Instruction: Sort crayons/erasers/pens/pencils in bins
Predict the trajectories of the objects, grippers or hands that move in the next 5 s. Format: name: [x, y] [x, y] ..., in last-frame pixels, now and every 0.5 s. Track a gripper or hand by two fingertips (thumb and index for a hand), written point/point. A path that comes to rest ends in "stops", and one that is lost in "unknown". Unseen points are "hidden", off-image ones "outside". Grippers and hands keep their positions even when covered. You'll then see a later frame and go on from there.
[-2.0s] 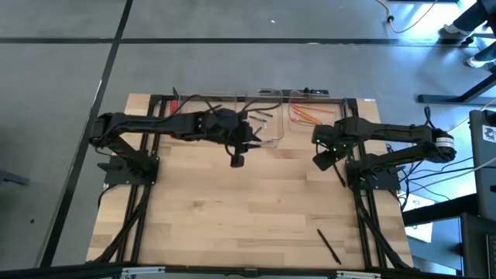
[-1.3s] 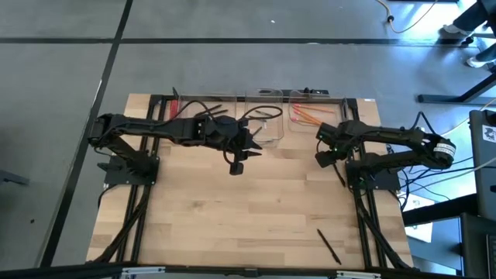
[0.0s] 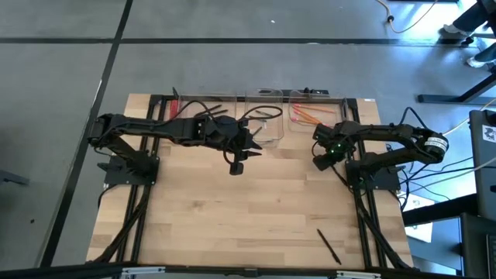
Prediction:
black pen: [339, 174] [335, 172] [319, 164] [295, 144] [277, 126] [270, 121] stops
robot's left gripper: [261, 150]/[261, 154] [261, 150]/[261, 154] [261, 150]/[261, 154] [254, 147]/[254, 151] [258, 139]/[259, 143] [258, 122]/[260, 125] [266, 122]/[268, 125] [268, 119]/[270, 123] [275, 121]/[276, 124] stops
robot's right gripper: [329, 164]/[331, 164] [327, 164]/[328, 163] [311, 155]/[312, 154] [290, 137]/[291, 136] [273, 119]/[274, 117] [268, 114]/[268, 113] stops

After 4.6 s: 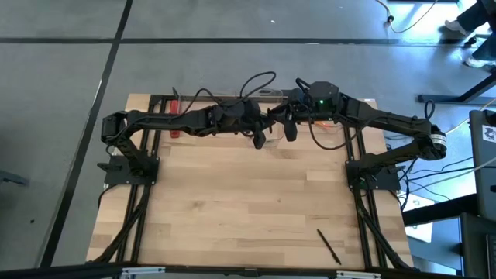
black pen: [270, 120] [270, 120] hidden hidden hidden hidden hidden hidden [212, 115] stops
robot's left gripper: [275, 123]/[275, 123] [275, 121]/[275, 122] [273, 121]/[273, 121] [233, 106]/[234, 107] [212, 102]/[213, 103] [212, 113]/[212, 114] [211, 115]/[212, 117] [211, 113]/[212, 117] [219, 107]/[220, 111] [225, 142]/[225, 147] [224, 158]/[223, 164]
robot's right gripper: [267, 115]/[268, 112] [267, 114]/[268, 112] [268, 116]/[270, 109] [282, 117]/[284, 107] [281, 118]/[283, 108] [281, 118]/[283, 108] [288, 123]/[291, 113] [292, 125]/[295, 116] [317, 153]/[318, 145] [342, 208]/[341, 199] [339, 254]/[341, 245]

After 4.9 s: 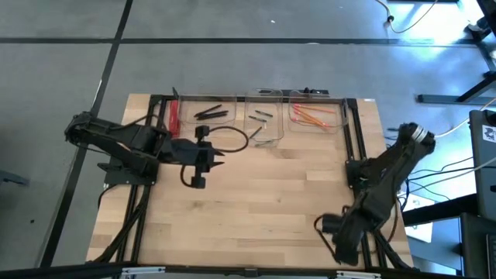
black pen: [329, 246] hidden hidden hidden hidden hidden hidden hidden [255, 173] [247, 167] [246, 167]
robot's left gripper: [224, 156]/[224, 162] [225, 164]/[224, 170] [226, 165]/[225, 171] [226, 165]/[226, 171] [226, 165]/[226, 171] [226, 165]/[225, 171] [226, 165]/[226, 171] [230, 169]/[229, 175] [234, 166]/[233, 172] [235, 160]/[235, 166] [236, 162]/[236, 168]
robot's right gripper: [341, 248]/[342, 239] [331, 255]/[336, 247] [329, 251]/[334, 244] [329, 251]/[332, 244] [329, 246]/[329, 245] [318, 244]/[319, 243] [300, 229]/[302, 228] [283, 198]/[284, 197] [259, 176]/[260, 174] [252, 171]/[252, 168] [249, 169]/[249, 167]

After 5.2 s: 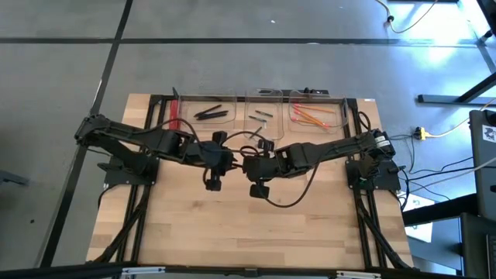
black pen: [246, 167] [246, 167] [241, 163] [218, 125] [208, 111] [208, 113] [211, 119] stops
hand on the left: outside outside outside [484, 49]/[476, 52] [441, 22]/[434, 28] [391, 11]/[385, 18] [341, 5]/[336, 14] [334, 6]/[330, 15] [336, 6]/[332, 15] [340, 9]/[335, 17] [343, 12]/[338, 20]
hand on the right: outside outside outside outside [390, 78]/[393, 84] [386, 68]/[390, 73] [382, 55]/[386, 60] [378, 54]/[381, 59] [378, 58]/[381, 63] [378, 60]/[382, 65] [381, 62]/[385, 66]
robot's left gripper: [237, 162]/[236, 167] [236, 164]/[236, 165] [235, 164]/[235, 165] [220, 132]/[220, 132] [206, 103]/[206, 104] [206, 113]/[206, 114] [203, 113]/[205, 116] [206, 108]/[206, 108] [193, 124]/[193, 124] [191, 132]/[191, 132] [184, 131]/[184, 131]
robot's right gripper: [249, 169]/[249, 167] [249, 169]/[250, 167] [249, 172]/[250, 165] [255, 164]/[257, 154] [257, 161]/[259, 150] [257, 159]/[259, 148] [257, 158]/[259, 147] [278, 134]/[278, 134] [303, 129]/[303, 129] [311, 141]/[311, 141] [329, 143]/[329, 143]

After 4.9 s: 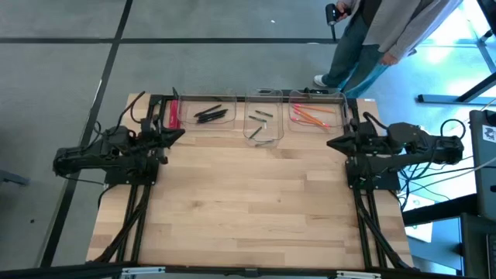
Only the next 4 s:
hand on the left: [343, 12]/[338, 19] [343, 13]/[338, 21] [343, 13]/[338, 22] [341, 13]/[337, 22] [341, 14]/[336, 22] [341, 15]/[336, 23] [341, 20]/[334, 28] [329, 39]/[321, 46] [312, 57]/[306, 63]
hand on the right: [381, 61]/[384, 66] [383, 64]/[387, 68] [384, 65]/[388, 69] [382, 65]/[386, 69] [381, 64]/[385, 69] [381, 65]/[385, 69] [383, 71]/[387, 76] [392, 75]/[395, 79] [398, 66]/[401, 71]
robot's left gripper: [186, 132]/[186, 132] [182, 130]/[182, 130] [192, 137]/[192, 137] [196, 144]/[196, 144] stops
robot's right gripper: [325, 144]/[325, 144] [337, 145]/[337, 144] [324, 153]/[324, 153] [311, 164]/[311, 164] stops

